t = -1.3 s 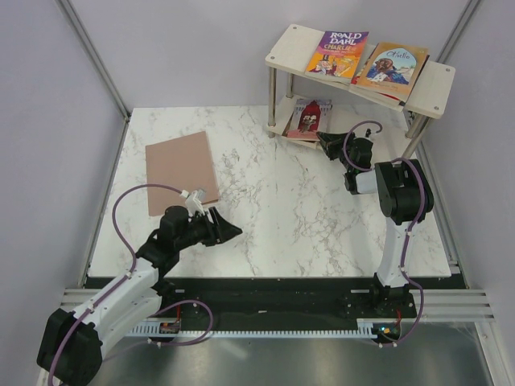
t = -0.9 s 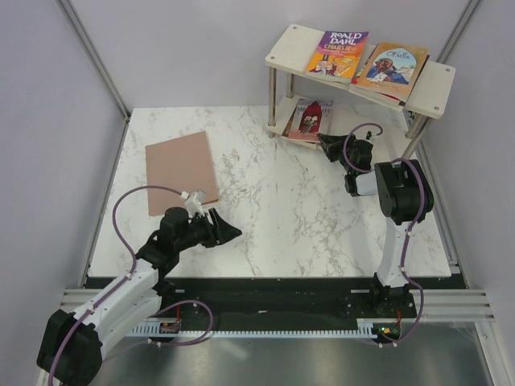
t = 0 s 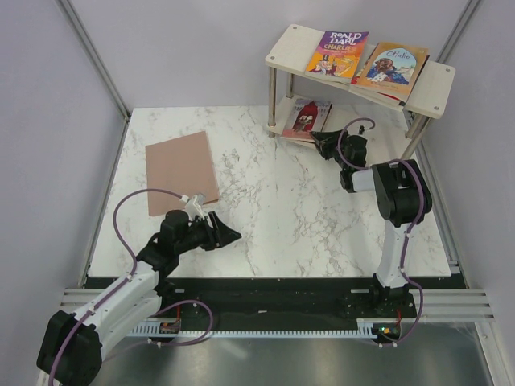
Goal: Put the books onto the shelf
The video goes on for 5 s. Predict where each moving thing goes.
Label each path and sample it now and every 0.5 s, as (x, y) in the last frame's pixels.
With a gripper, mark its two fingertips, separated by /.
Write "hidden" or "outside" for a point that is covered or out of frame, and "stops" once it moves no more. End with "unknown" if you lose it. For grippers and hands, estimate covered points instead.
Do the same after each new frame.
robot's right gripper: (313, 133)/(313, 136) (314, 136)/(314, 137) (319, 138)/(319, 139) (318, 128)/(319, 131) (316, 135)/(321, 152) (321, 137)/(329, 154) (326, 140)/(326, 140) stops

